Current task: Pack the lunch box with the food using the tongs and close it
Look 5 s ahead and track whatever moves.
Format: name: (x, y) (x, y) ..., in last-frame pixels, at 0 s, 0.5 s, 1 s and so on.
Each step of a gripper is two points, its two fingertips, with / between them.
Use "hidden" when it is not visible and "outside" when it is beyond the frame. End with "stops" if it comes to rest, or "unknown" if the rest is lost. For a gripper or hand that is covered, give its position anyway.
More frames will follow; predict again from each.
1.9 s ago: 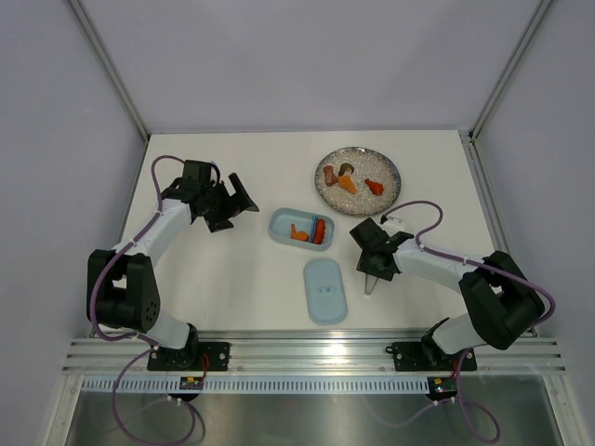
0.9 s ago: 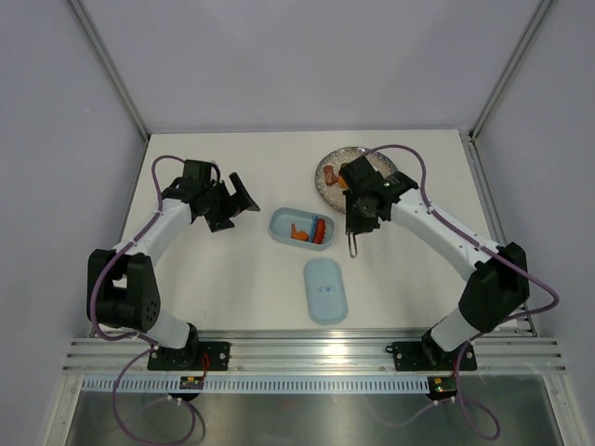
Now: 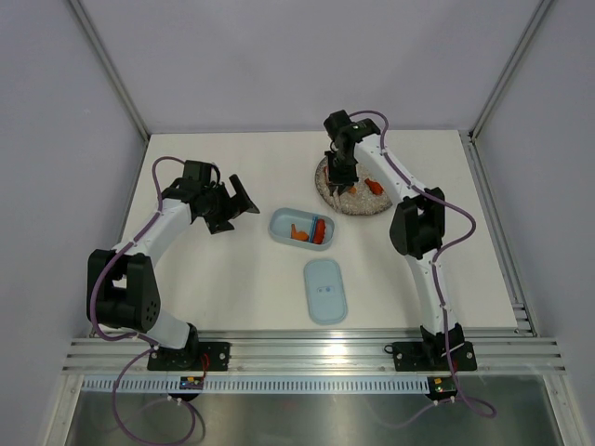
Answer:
pink-tipped metal tongs: (336, 187) (345, 190) (354, 194) (351, 207) (365, 247) (370, 262) (367, 263) (367, 263) (367, 263) (367, 263) (363, 256)
robot's right gripper: (332, 194)/(338, 194) (345, 200)/(350, 201) (351, 200)/(355, 201) (346, 208)/(350, 209) (364, 253)/(369, 252) (362, 266)/(372, 266) (349, 262)/(377, 267) (349, 266)/(379, 270) (343, 265)/(373, 268) (353, 266)/(373, 269) (357, 266)/(367, 268)

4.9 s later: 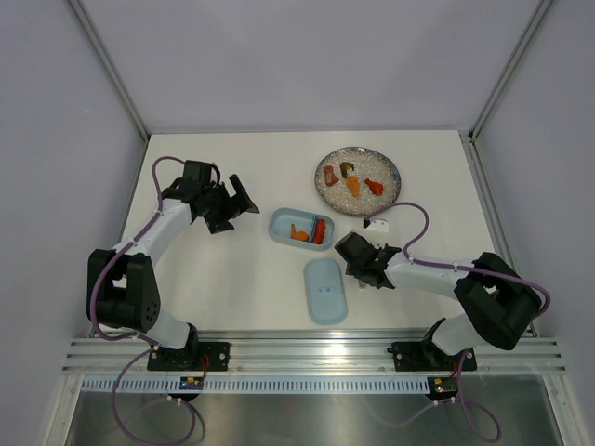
pink-tipped metal tongs: (365, 262) (356, 238) (346, 214) (338, 186) (336, 181) (335, 181) (336, 181) (336, 181) (339, 182) (342, 188) (324, 207)
brown meat piece: (330, 176) (330, 176) (330, 176) (330, 176) (330, 176) (330, 176) (330, 177) (331, 176) (333, 174) (336, 179) (318, 194)
robot's right gripper: (355, 266)/(370, 268) (358, 273)/(363, 274) (348, 227)/(353, 227) (338, 198)/(343, 197) (335, 191)/(343, 190) (334, 187)/(344, 187) (334, 189)/(345, 188) (335, 189)/(342, 188) (338, 185)/(345, 184) (342, 193)/(350, 192) (312, 222)/(320, 220)

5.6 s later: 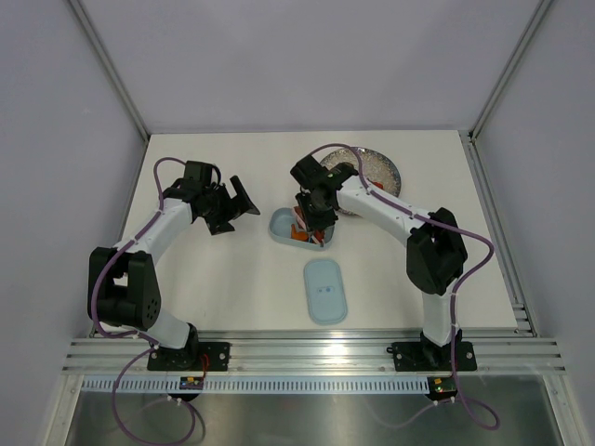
pink-tipped metal tongs: (311, 227) (309, 229) (306, 232) (305, 230) (339, 221) (400, 226) (422, 234) stops
robot's left gripper: (234, 228)/(258, 212) (234, 228)/(258, 212) (234, 228)/(258, 212) (234, 228)/(258, 212) (234, 228)/(258, 212) (233, 226)/(257, 211) (225, 225)/(251, 212) (217, 227)/(245, 215) (217, 227)/(245, 216) (224, 229)/(252, 219) (252, 269)/(277, 262)
robot's right gripper: (310, 234)/(318, 231) (308, 237)/(319, 233) (307, 238)/(315, 236) (303, 243)/(309, 241) (324, 225)/(331, 223) (404, 237)/(412, 239) (408, 227)/(432, 240) (347, 241)/(373, 246) (331, 287)/(347, 288) (336, 287)/(336, 287) (339, 276)/(339, 276)

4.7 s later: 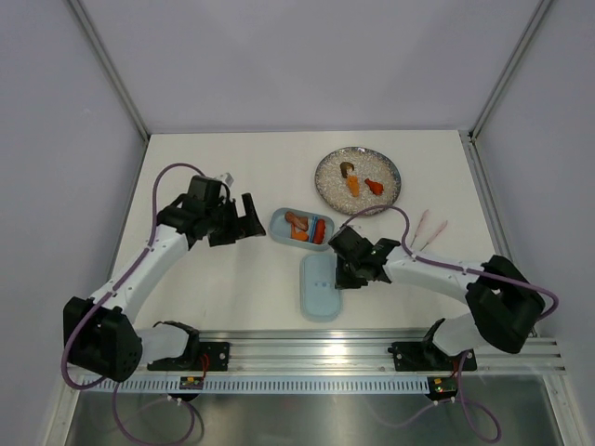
light blue lunch box lid: (321, 286) (319, 275) (316, 273) (314, 273) (297, 241) (277, 196) (292, 194) (297, 210) (303, 218) stops
robot's left gripper: (236, 240)/(264, 232) (272, 272)/(292, 267) (291, 272)/(305, 269) (301, 271)/(304, 270) (295, 257)/(296, 257) (267, 192)/(269, 193) (289, 196)/(290, 197) (296, 212)/(297, 213) (303, 221)/(303, 222) (305, 222)/(306, 223) (299, 219)/(308, 236)
robot's right gripper: (339, 285)/(339, 285) (338, 276)/(338, 276) (334, 274)/(334, 274) (333, 274)/(333, 274) (322, 272)/(350, 274) (365, 256)/(397, 263) (377, 265)/(408, 275) (390, 262)/(420, 276) (391, 262)/(422, 276) (390, 261)/(420, 275) (386, 259)/(416, 272)

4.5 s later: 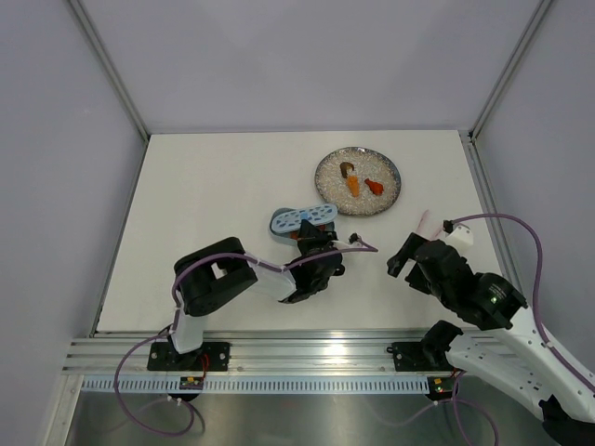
robot's left gripper: (305, 222)/(306, 223) (299, 219)/(308, 236) (295, 213)/(313, 235) (293, 220)/(312, 244) (243, 198)/(276, 204) (241, 214)/(268, 206) (259, 216)/(281, 204) (266, 218)/(286, 205) stops
robot's right gripper: (390, 261)/(420, 275) (386, 259)/(416, 272) (382, 255)/(413, 268) (379, 253)/(410, 265) (348, 239)/(377, 246) (316, 222)/(340, 226) (322, 210)/(350, 215) (313, 215)/(339, 221) (313, 215)/(339, 222) (317, 217)/(343, 224) (323, 213)/(349, 221)

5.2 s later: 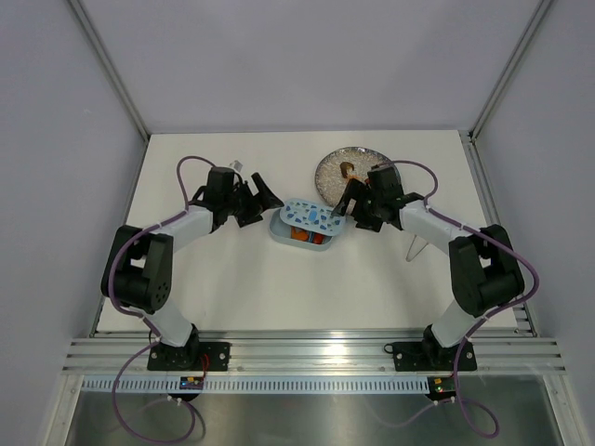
light blue lunch box lid: (312, 217) (312, 216) (311, 213) (309, 211) (305, 211) (301, 210) (301, 217) (301, 225) stops
robot's right gripper: (333, 214)/(356, 224) (329, 217)/(341, 228) (332, 216)/(336, 220) (331, 211)/(333, 214) (326, 209)/(327, 210) (324, 209)/(324, 210) (323, 219)/(324, 221) (323, 214)/(331, 227) (336, 218)/(351, 229) (355, 234)/(355, 234) (334, 227)/(334, 227)

